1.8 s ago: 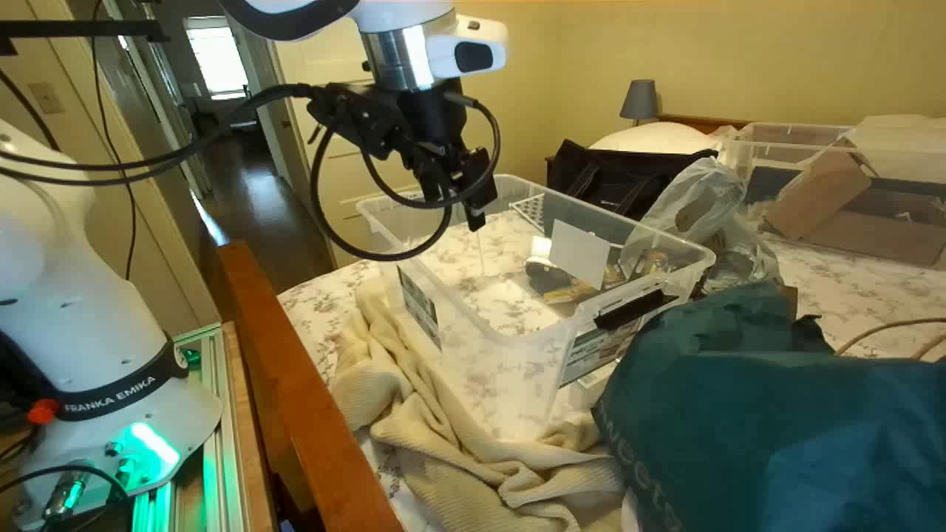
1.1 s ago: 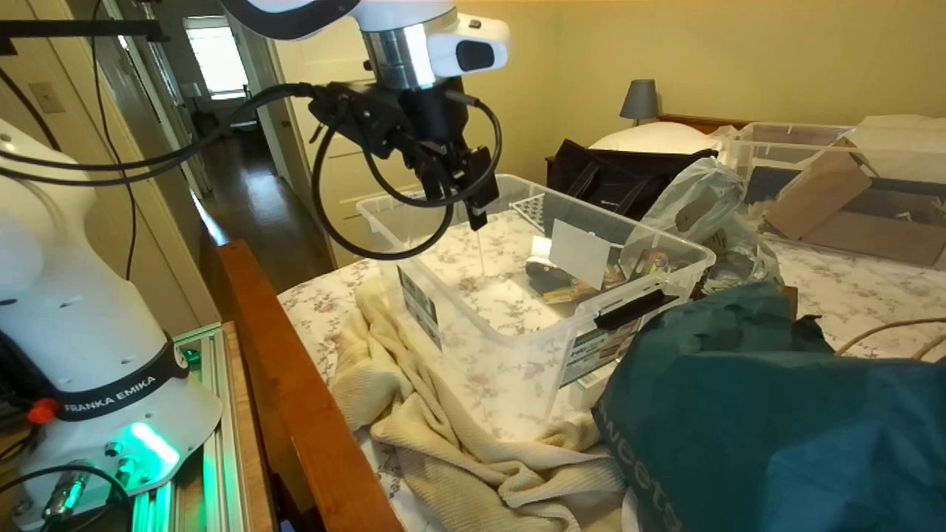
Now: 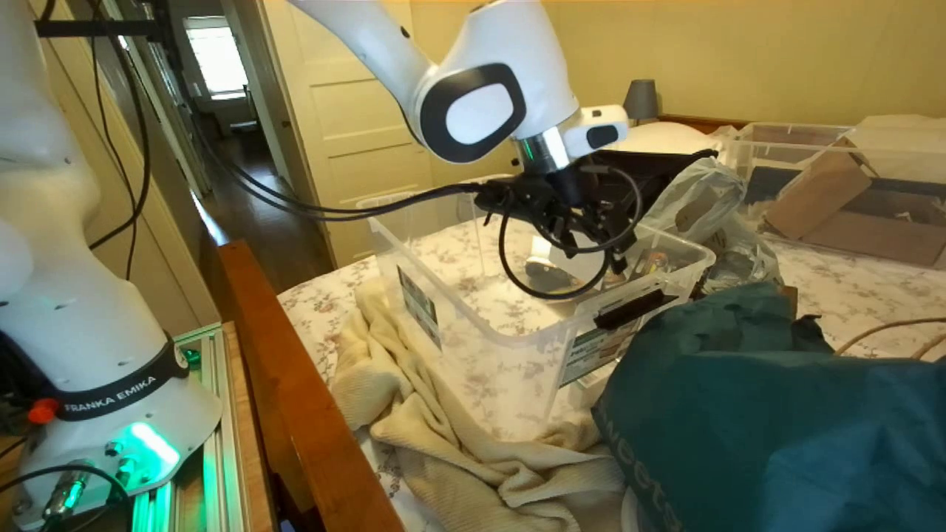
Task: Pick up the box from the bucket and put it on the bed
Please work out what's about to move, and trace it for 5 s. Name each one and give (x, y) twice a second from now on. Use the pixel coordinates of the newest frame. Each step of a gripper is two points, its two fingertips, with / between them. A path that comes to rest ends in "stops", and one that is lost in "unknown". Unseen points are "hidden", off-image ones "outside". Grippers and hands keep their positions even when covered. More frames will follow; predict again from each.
gripper: (618, 268)/(574, 255) (622, 275)/(578, 261) (602, 311)/(563, 290) (608, 338)/(570, 315) (612, 348)/(575, 324) (613, 349)/(575, 325) (590, 344)/(556, 319) (592, 338)/(562, 316) (603, 325)/(575, 310) (595, 341)/(568, 326) (591, 356)/(569, 340)

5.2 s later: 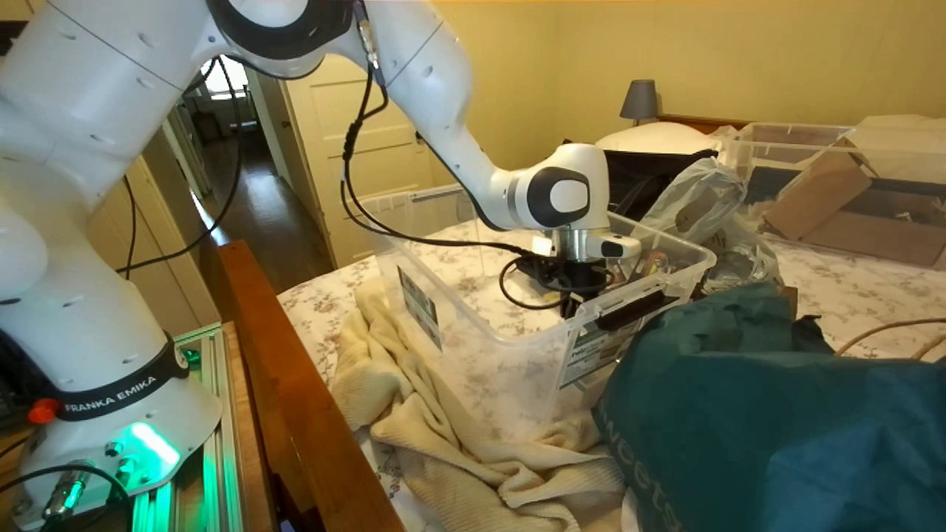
small pale green box: (605, 359) (605, 359) (605, 358) (606, 357) (609, 350) (622, 326) (636, 292) (653, 257) (666, 230) (671, 228) (683, 212)
gripper: (597, 360)/(575, 344) (613, 374)/(590, 357) (616, 380)/(598, 366) (614, 374)/(608, 370) (616, 361)/(615, 360) (631, 339)/(629, 338) (653, 295)/(651, 294) (678, 235)/(677, 234) (696, 203)/(694, 201) (696, 203)/(694, 202) (710, 183)/(708, 182)

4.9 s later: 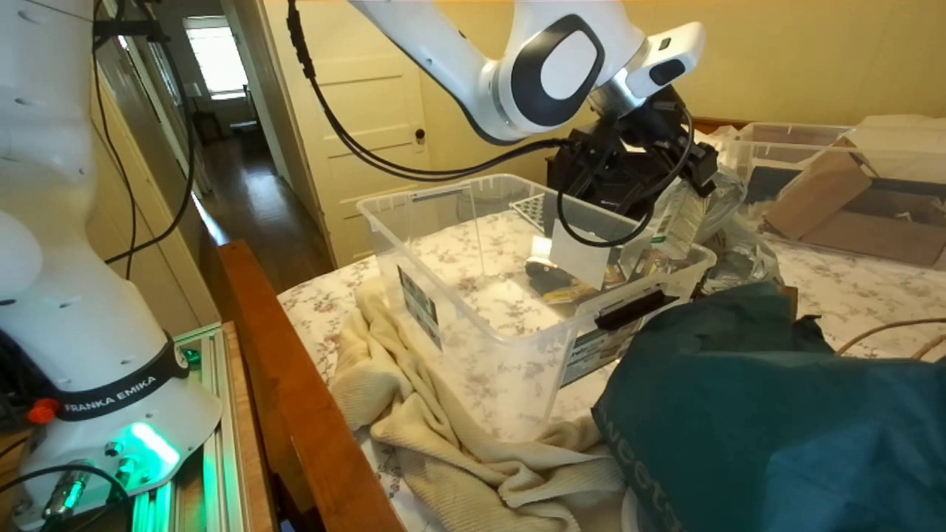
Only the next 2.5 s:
small pale green box: (678, 219) (695, 194) (696, 194) (706, 189) (720, 185) (730, 179)
gripper: (708, 192)/(706, 191) (715, 159)/(713, 159) (713, 156)/(710, 156) (716, 155)/(714, 154) (733, 159)/(707, 152) (749, 157)/(699, 147)

